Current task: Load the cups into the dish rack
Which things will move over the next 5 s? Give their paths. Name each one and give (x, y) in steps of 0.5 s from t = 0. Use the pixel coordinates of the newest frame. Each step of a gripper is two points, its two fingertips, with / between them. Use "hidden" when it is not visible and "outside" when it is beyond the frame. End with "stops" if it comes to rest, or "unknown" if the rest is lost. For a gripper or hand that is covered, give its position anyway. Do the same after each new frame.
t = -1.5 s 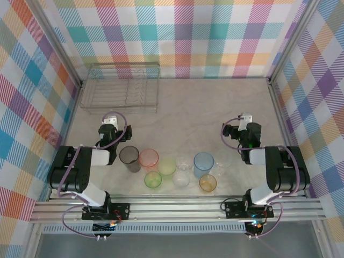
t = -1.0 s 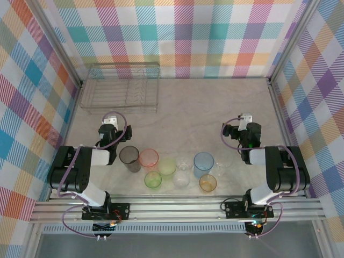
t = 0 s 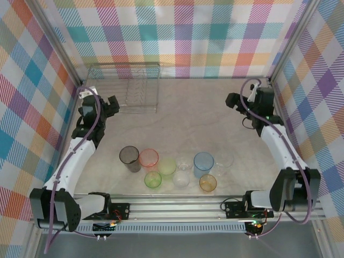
wire dish rack: (121, 88) (121, 88) (121, 88) (122, 89) (123, 92) (124, 95) (133, 99) (155, 103) (176, 108) (180, 116) (183, 119)
robot's left gripper: (91, 106)/(111, 99) (85, 125)/(104, 114) (90, 140)/(107, 128) (92, 144)/(108, 132) (93, 146)/(110, 134) (94, 147)/(110, 135) (93, 152)/(110, 140) (98, 154)/(114, 142) (105, 153)/(121, 142) stops
robot's right gripper: (229, 98)/(245, 104) (182, 96)/(195, 100) (156, 106)/(168, 107) (153, 99)/(162, 100) (155, 98)/(160, 99) (158, 97)/(160, 97) (169, 99)/(169, 99) (194, 111)/(194, 111) (217, 123)/(217, 123) (224, 131)/(224, 131) (221, 137)/(232, 137)

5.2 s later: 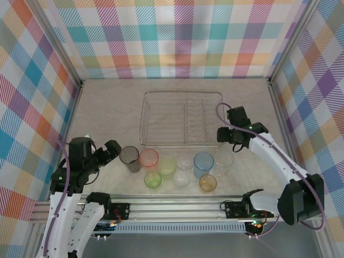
tall smoky gray cup: (131, 159) (131, 159) (131, 159) (131, 159) (131, 159) (132, 159) (132, 159) (130, 156) (136, 127) (156, 112) (170, 105)
robot's left gripper: (101, 158)/(117, 146) (100, 161)/(115, 146) (99, 162)/(113, 147) (94, 169)/(106, 153) (94, 170)/(105, 154) (94, 170)/(105, 155) (94, 170)/(105, 155) (92, 172)/(104, 156) (91, 168)/(103, 152) (116, 140)/(126, 133) (141, 121)/(148, 120)
robot's right gripper: (221, 136)/(236, 137) (213, 120)/(222, 120) (165, 127)/(173, 124) (135, 141)/(143, 135) (132, 150)/(138, 143) (133, 152)/(137, 147) (134, 151)/(136, 148) (134, 147)/(134, 147) (139, 120)/(139, 119) (180, 103)/(180, 103) (182, 99)/(182, 99)

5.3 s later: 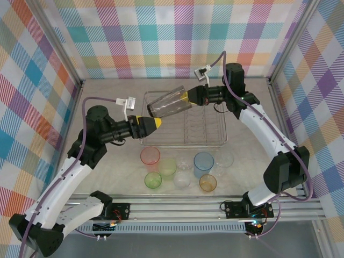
tall smoky gray cup: (169, 103) (171, 105) (170, 106) (168, 107) (165, 108) (160, 108) (155, 109) (152, 110) (154, 113) (155, 116) (153, 112)
robot's left gripper: (153, 120)/(161, 121) (154, 116)/(163, 117) (160, 116)/(168, 116) (157, 114)/(166, 114) (158, 113)/(162, 112) (155, 115)/(161, 114) (138, 112)/(149, 109) (138, 112)/(152, 111) (142, 113)/(155, 113) (144, 114)/(157, 115) (142, 110)/(155, 112)
robot's right gripper: (181, 98)/(181, 98) (181, 101)/(181, 101) (175, 103)/(175, 103) (174, 105)/(174, 105) (173, 105)/(173, 106) (172, 106)/(173, 109) (189, 106)/(192, 108) (215, 121)/(223, 122) (222, 129)/(228, 130) (223, 134)/(223, 134) (223, 135)/(223, 135)

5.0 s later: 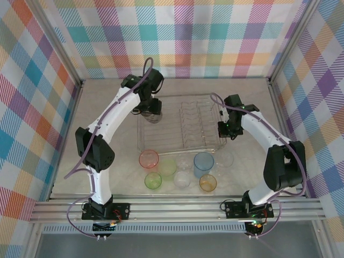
tall smoky gray cup: (153, 112) (152, 113) (152, 114) (150, 114) (149, 120) (152, 132) (157, 137) (159, 138) (158, 138) (158, 136) (160, 125)
robot's left gripper: (142, 110)/(155, 112) (143, 112)/(155, 115) (144, 111)/(156, 113) (142, 111)/(154, 113) (139, 108)/(158, 111) (130, 103)/(150, 104) (119, 131)/(140, 130) (104, 133)/(125, 127) (102, 137)/(123, 131) (104, 137)/(125, 133) (118, 136)/(137, 137)
robot's right gripper: (223, 135)/(223, 135) (224, 137)/(224, 137) (223, 138)/(225, 138) (222, 141)/(228, 141) (221, 142)/(230, 141) (221, 143)/(230, 142) (208, 128)/(221, 127) (165, 130)/(180, 128) (150, 137)/(166, 134) (151, 139)/(165, 136) (153, 122)/(166, 125)

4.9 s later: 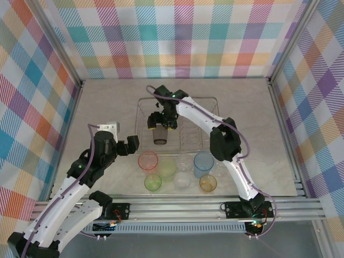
tall smoky gray cup: (160, 130) (162, 108) (165, 101) (167, 102) (168, 104) (168, 105) (169, 105) (169, 105) (168, 106) (166, 109) (162, 109)
robot's left gripper: (115, 138)/(135, 137) (140, 125)/(156, 133) (161, 116)/(177, 128) (150, 114)/(169, 122) (154, 112)/(172, 119) (159, 108)/(176, 114) (164, 108)/(175, 110) (165, 108)/(176, 109) (162, 111)/(174, 112) (160, 114)/(171, 115) (156, 116)/(168, 116)
robot's right gripper: (153, 128)/(166, 128) (155, 98)/(165, 105) (157, 93)/(166, 102) (160, 93)/(167, 102) (160, 94)/(168, 103) (160, 96)/(168, 106) (161, 96)/(168, 106) (161, 96)/(169, 105) (161, 98)/(169, 107) (160, 100)/(169, 110) (160, 100)/(168, 111)

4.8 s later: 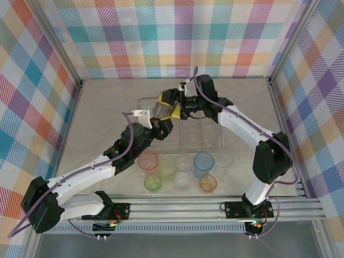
tall smoky gray cup: (165, 111) (158, 106) (150, 102) (148, 105) (150, 114) (152, 114) (151, 113) stops
robot's left gripper: (158, 116)/(169, 117) (155, 115)/(166, 115) (143, 114)/(155, 113) (140, 115)/(154, 114) (138, 117)/(152, 117) (145, 117)/(158, 117) (144, 112)/(156, 112) (142, 114)/(154, 114) (142, 115)/(154, 115) (138, 113)/(156, 113) (135, 106)/(154, 107)
robot's right gripper: (160, 101)/(169, 111) (161, 98)/(169, 110) (172, 94)/(179, 106) (190, 104)/(206, 110) (203, 122)/(221, 123) (205, 131)/(223, 131) (205, 135)/(223, 136) (205, 136)/(223, 136) (205, 137)/(223, 138) stops

